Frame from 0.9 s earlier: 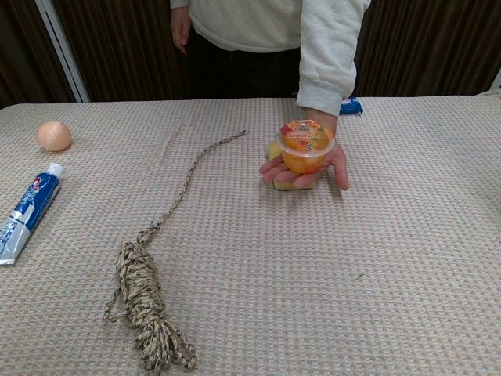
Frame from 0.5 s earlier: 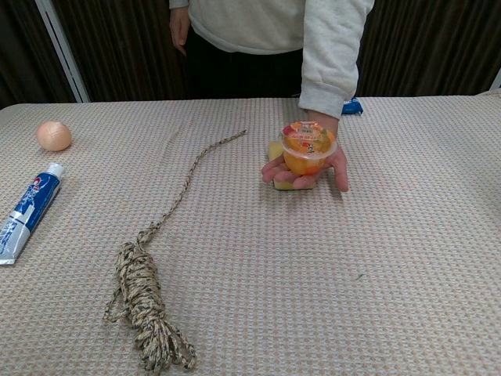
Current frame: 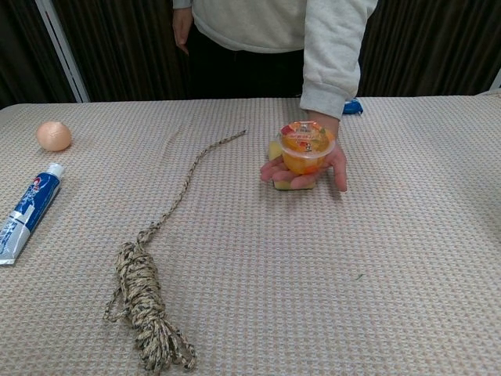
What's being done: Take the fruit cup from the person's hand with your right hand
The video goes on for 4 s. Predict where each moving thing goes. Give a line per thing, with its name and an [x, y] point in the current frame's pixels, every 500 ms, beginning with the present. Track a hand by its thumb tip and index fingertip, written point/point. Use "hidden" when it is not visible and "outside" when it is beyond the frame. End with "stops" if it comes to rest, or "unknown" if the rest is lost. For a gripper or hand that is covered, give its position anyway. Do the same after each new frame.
orange fruit cup: [306, 147] [305, 146] [304, 146] [303, 146] [303, 146] [307, 139] [328, 114] [479, 132] [474, 201]
human hand on the right: [343, 190]/[293, 186] [342, 189]/[294, 184] [344, 187]/[293, 184] [343, 188]/[292, 185] [344, 189]/[293, 186] [344, 190]/[293, 191] [344, 191]/[291, 194] stops
five-fingered robot hand: outside [442, 151]/[411, 78] [340, 156]/[314, 96] [318, 156]/[301, 105] [303, 162]/[290, 118] [301, 158]/[290, 120] [322, 132]/[312, 93] [475, 152]/[459, 106] [476, 146]/[499, 90]

